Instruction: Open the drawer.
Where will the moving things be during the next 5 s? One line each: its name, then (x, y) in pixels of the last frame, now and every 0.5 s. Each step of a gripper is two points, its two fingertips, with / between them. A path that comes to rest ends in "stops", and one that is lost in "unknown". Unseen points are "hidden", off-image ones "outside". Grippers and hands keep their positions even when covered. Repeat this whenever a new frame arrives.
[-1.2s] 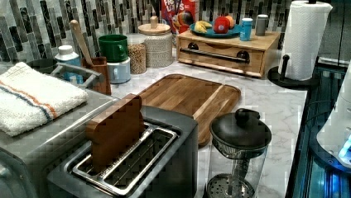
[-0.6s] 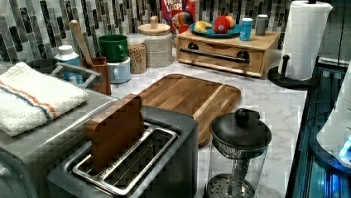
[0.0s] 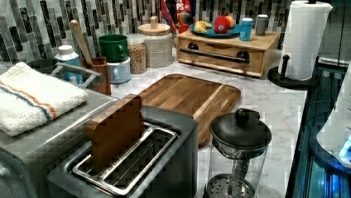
wooden drawer with black bar handle: (220, 56) (220, 56) (220, 56) (220, 56) (220, 56) (220, 56) (220, 56) (220, 56) (220, 56) (217, 58) (211, 63)
black robot gripper: (177, 30)/(192, 20) (186, 30)/(200, 21) (198, 36)/(210, 26) (203, 40)/(214, 29) (207, 44)/(219, 33) (206, 53)/(218, 42) (205, 62)/(217, 51) (205, 66)/(217, 54) (203, 66)/(216, 54) (195, 69)/(209, 58) (182, 78)/(196, 66)

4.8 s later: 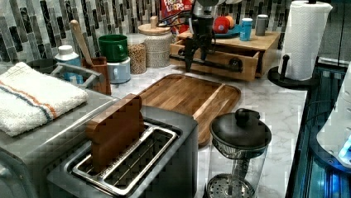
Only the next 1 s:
wooden drawer with black bar handle: (214, 60) (207, 67) (206, 68)
black robot gripper: (188, 72)/(202, 61) (176, 84)/(190, 72) (177, 85)/(189, 73)

